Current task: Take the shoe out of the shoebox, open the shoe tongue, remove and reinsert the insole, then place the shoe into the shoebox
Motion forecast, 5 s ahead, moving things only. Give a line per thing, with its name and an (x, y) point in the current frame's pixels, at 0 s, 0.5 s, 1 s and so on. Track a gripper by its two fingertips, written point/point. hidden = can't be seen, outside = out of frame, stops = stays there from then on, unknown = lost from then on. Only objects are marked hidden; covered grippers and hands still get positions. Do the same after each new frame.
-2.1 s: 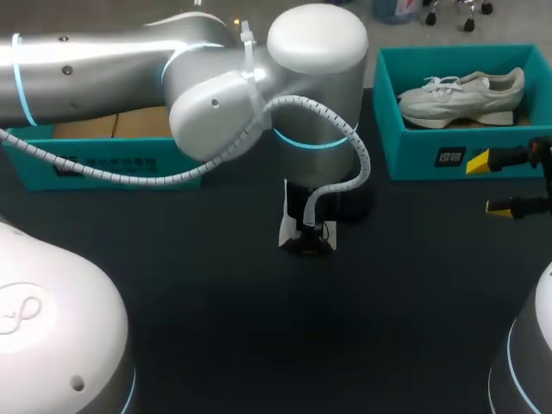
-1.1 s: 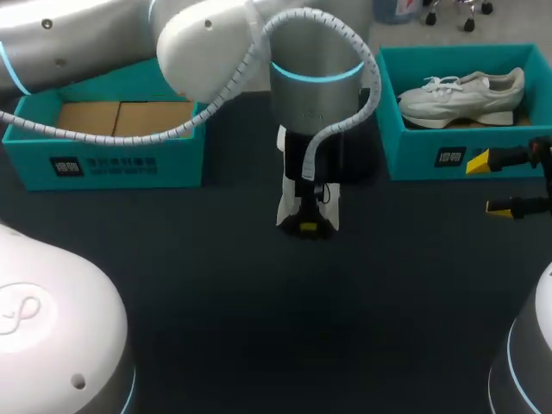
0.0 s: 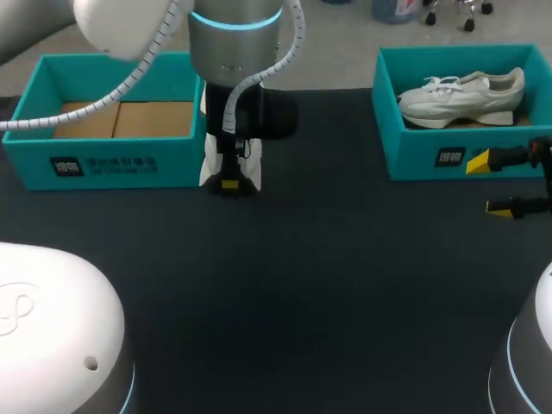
white sneaker with black logo: (233, 127) (195, 122) (158, 107) (155, 107) (124, 99) (76, 85) (38, 76) (21, 71) (25, 64) (34, 62) (43, 60)
robot's left gripper: (233, 180)/(233, 187) (182, 170)/(180, 177) (137, 157)/(134, 164) (129, 153)/(127, 159) (107, 149)/(104, 155) (53, 129)/(50, 135) (19, 120)/(17, 126) outside (11, 106)/(9, 111) (17, 105)/(16, 110) (5, 99)/(2, 104)

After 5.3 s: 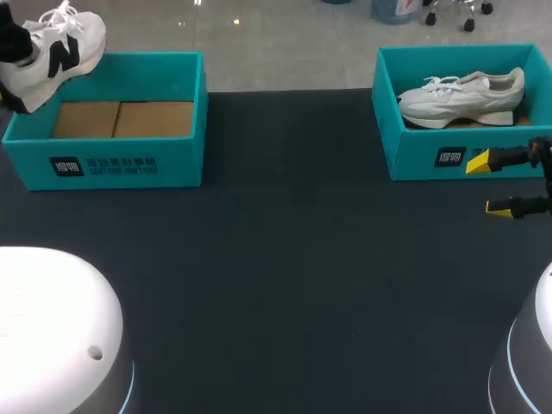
white sneaker with black logo: (48, 59) (67, 70) (71, 83) (82, 90) (94, 97) (103, 112) (109, 121) (113, 129) (116, 135) stops
robot's left gripper: (1, 92)/outside (2, 91)/outside outside (6, 92)/outside (24, 99)/(16, 99) (36, 114)/(28, 114) (49, 133)/(42, 132) (56, 143)/(49, 143) (65, 141)/(42, 140) (62, 118)/(41, 118) (46, 83)/(9, 86)

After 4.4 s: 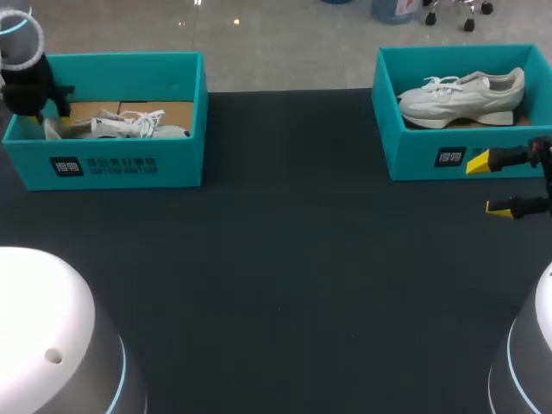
robot's left gripper: (64, 124)/(42, 124) (51, 91)/(15, 93) (31, 64)/outside stops
robot's right gripper: (467, 172)/(485, 206) (467, 172)/(485, 206) (467, 172)/(485, 206) (467, 167)/(489, 196) (467, 101)/(492, 128) (473, 60)/(507, 78) (482, 54)/(523, 64) (478, 52)/(524, 58) (483, 55)/(528, 57) (484, 57)/(526, 61) (492, 58)/(534, 59)

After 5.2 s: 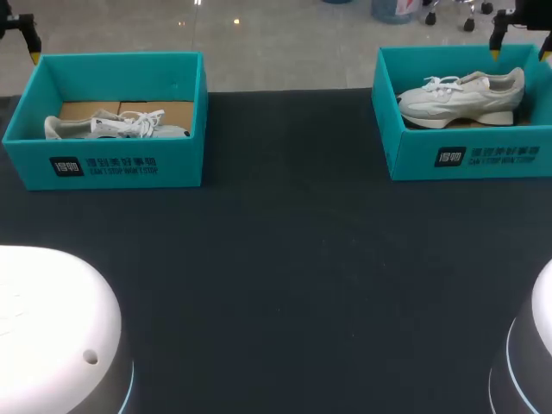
plain white sneaker: (463, 100) (463, 100) (463, 100) (463, 100) (463, 100) (463, 100) (463, 100) (463, 100) (461, 95) (463, 79) (467, 49)
robot's right gripper: (496, 58)/(537, 58) (496, 67)/(537, 67) (503, 70)/(534, 71) (506, 75)/(533, 73) (509, 85)/(531, 84) (506, 97)/(529, 96) (507, 103)/(525, 101) (516, 103)/(523, 102) (515, 96)/(521, 95) (520, 78)/(527, 77) (527, 48)/(535, 47)

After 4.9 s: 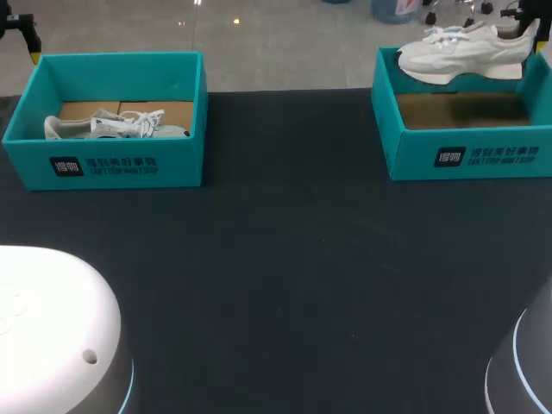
plain white sneaker: (467, 53) (467, 29) (469, 20) (469, 22) (464, 27) (454, 38) (438, 58) (413, 84) (385, 117) (359, 162) (345, 189)
robot's right gripper: (526, 53)/(533, 52) (532, 29)/(540, 28) (537, 17)/(545, 16) (537, 16)/(545, 15) (535, 20)/(543, 19) (528, 35)/(536, 35) (512, 51)/(521, 50) (490, 74)/(499, 72) (464, 107)/(473, 105) (442, 146)/(451, 144) (429, 170)/(438, 168)

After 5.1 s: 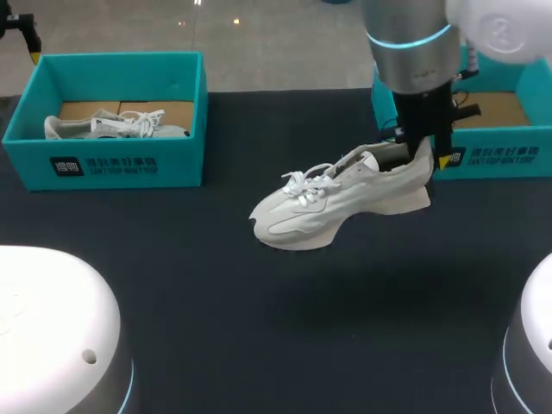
plain white sneaker: (343, 193) (328, 205) (313, 218) (299, 235) (286, 260) (283, 267) stops
robot's right gripper: (428, 169)/(437, 167) (426, 168)/(436, 166) (395, 188)/(404, 187) (378, 223)/(386, 222) (360, 244)/(367, 243) (355, 252)/(362, 251) (339, 250)/(369, 245) (318, 243)/(360, 226) (323, 244)/(364, 225) (321, 245)/(352, 217) (343, 247)/(354, 210)

